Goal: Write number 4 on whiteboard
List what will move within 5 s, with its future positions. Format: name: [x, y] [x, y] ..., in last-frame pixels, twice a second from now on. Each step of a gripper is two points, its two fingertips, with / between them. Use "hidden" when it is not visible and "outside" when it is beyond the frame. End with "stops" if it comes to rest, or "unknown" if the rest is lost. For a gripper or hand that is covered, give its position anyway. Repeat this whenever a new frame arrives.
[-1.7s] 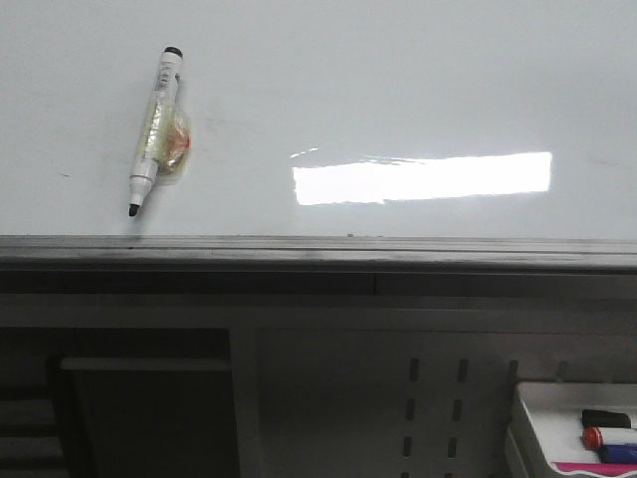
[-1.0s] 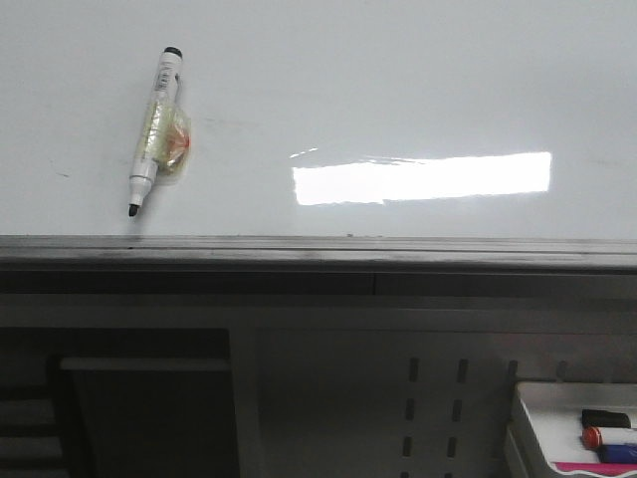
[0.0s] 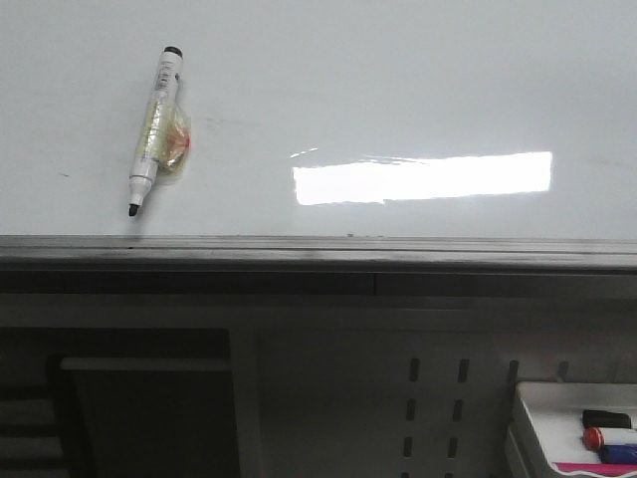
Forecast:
black marker with taped magnet: [158, 131] [158, 131] [158, 131] [158, 131] [158, 131] [160, 133] [171, 142] [175, 163] [164, 104] [159, 114] [160, 134]
left gripper: outside outside outside outside [76, 136]/[35, 170] [157, 107]/[166, 177] [169, 151]/[167, 207] [105, 187]/[113, 247] [99, 125]/[102, 197] [92, 134]/[95, 209] [99, 134]/[105, 203]
right gripper: outside outside outside outside outside outside outside [425, 162]/[467, 80] [134, 55]/[169, 30] [105, 135]/[124, 90] [135, 179]/[125, 109]

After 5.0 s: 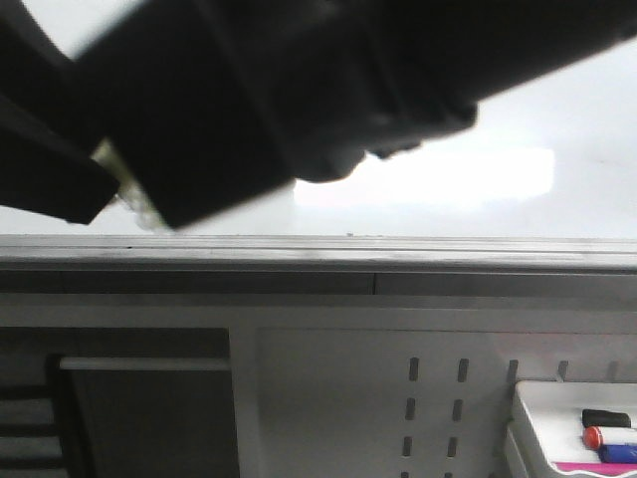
black marker with taped magnet: [159, 134] [239, 112] [319, 90] [384, 74] [393, 79] [402, 84] [421, 87] [451, 75] [389, 54] [373, 117] [356, 135]
right gripper: [134, 179]/[124, 110] [214, 142]/[212, 91] [293, 105]/[300, 73] [358, 77]/[371, 58] [367, 82]/[375, 59] [376, 87]/[380, 59] [397, 91]/[399, 58] [432, 77]/[441, 42] [370, 54]/[370, 20] [347, 113]/[354, 78] [324, 134]/[352, 97]

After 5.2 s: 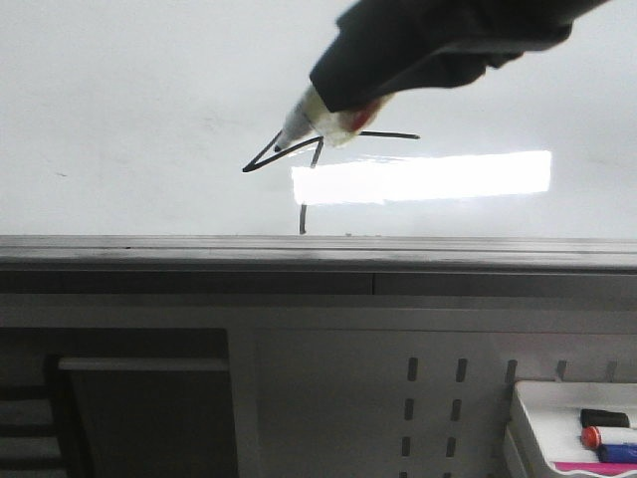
black marker with taped magnet: [354, 88] [197, 84] [164, 92] [159, 93] hidden hidden hidden [191, 107] [194, 97] [192, 102] [194, 121]
left gripper: outside [62, 70]/[18, 161] [105, 115]/[127, 189] [94, 107]/[125, 203] [96, 102]/[129, 200] [130, 115]/[151, 193] [181, 139]/[180, 192] [229, 131]/[204, 177] [252, 98]/[214, 161] [255, 90]/[216, 160] [255, 81]/[212, 152]
right gripper: [322, 94]/[346, 45] [137, 80]/[169, 40] [108, 100]/[139, 65] [100, 94]/[132, 58] [105, 135]/[102, 52] outside outside outside outside outside outside

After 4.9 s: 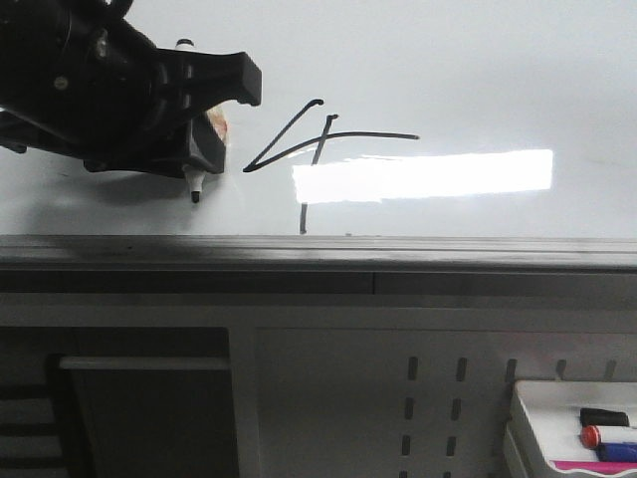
left gripper: [258, 87]/[222, 160] [243, 60]/[172, 119] [229, 34]/[122, 78] outside outside outside outside outside outside outside outside

